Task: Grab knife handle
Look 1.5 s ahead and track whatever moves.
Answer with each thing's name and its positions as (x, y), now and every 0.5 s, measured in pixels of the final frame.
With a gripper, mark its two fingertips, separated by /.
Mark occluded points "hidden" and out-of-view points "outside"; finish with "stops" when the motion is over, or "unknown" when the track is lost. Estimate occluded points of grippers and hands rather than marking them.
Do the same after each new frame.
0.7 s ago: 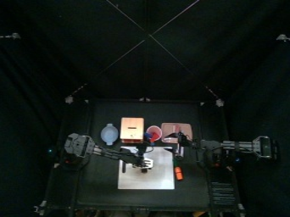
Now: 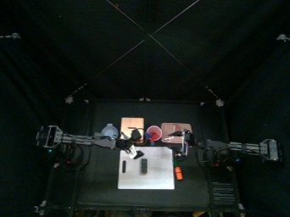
left gripper: (144, 154)/(142, 144) (128, 153)/(126, 140) (128, 152)/(126, 139) (127, 149)/(126, 138)
right gripper: (166, 148)/(167, 135) (167, 147)/(168, 134) (164, 148)/(162, 136) (160, 149)/(151, 142)

